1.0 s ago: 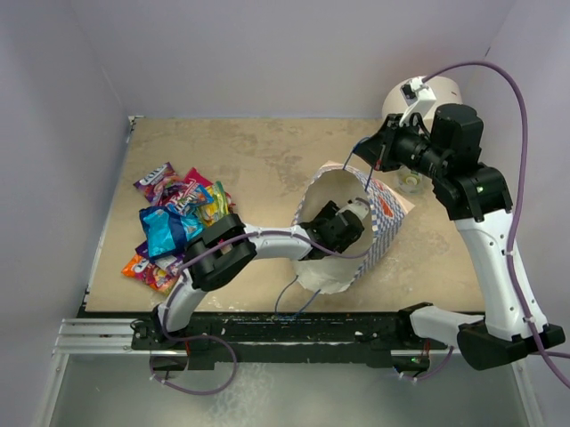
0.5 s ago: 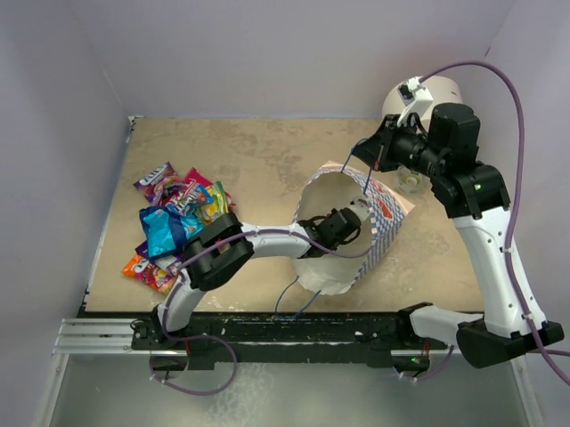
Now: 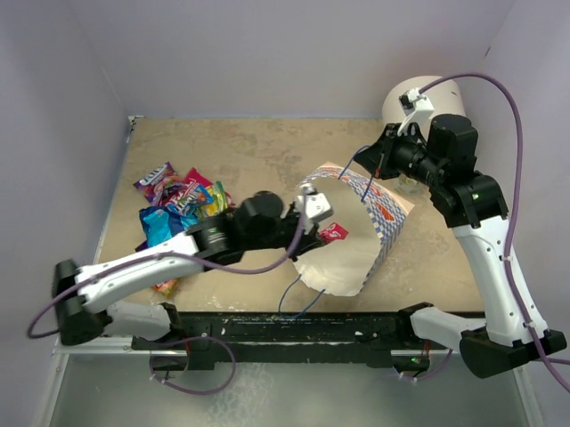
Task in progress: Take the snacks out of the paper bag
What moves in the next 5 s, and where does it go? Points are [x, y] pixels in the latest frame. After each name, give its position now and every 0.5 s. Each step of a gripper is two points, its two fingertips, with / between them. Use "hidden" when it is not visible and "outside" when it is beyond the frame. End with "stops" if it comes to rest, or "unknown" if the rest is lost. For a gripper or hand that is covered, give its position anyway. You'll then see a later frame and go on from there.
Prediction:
blue checkered paper bag: [350, 228] [348, 228] [346, 229] [341, 229] [318, 226] [310, 217] [316, 211] [346, 210] [395, 212] [407, 217] [409, 221]
red snack packet: [330, 234] [288, 233] [246, 232] [217, 231] stops
robot's left gripper: [324, 241]/[324, 241] [235, 173]/[235, 173] [175, 169]/[176, 169] [172, 181]/[175, 182] [163, 181]/[185, 181] [168, 176]/[194, 175] [178, 151]/[208, 152] [180, 110]/[218, 121] [218, 117]/[247, 129] [259, 146]/[279, 148] [308, 173]/[328, 178]
robot's right gripper: [356, 156]/[356, 156] [354, 155]/[354, 155] [352, 153]/[352, 153] [349, 154]/[349, 154] [339, 145]/[339, 145] [363, 140]/[363, 140] [372, 142]/[373, 143] [381, 144]/[412, 148] [402, 158]/[436, 169] [406, 200]/[432, 226] [416, 224]/[443, 249]

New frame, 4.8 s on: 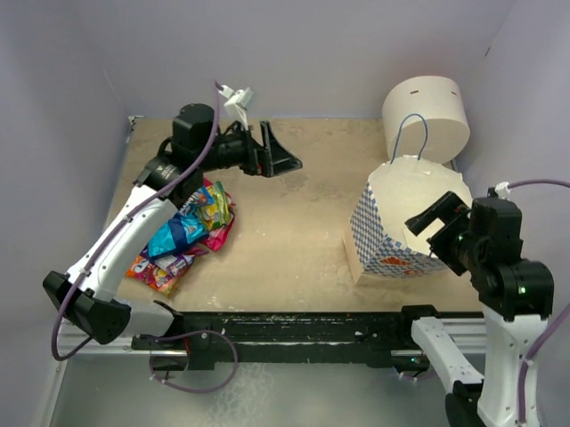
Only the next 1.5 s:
robot's left gripper: [282, 160]/[301, 164] [309, 170]/[333, 177] [208, 141]/[240, 154] [133, 134]/[171, 140]
robot's right gripper: [409, 221]/[436, 246] [436, 224]/[463, 250] [493, 188]/[525, 202] [461, 143]/[496, 161]

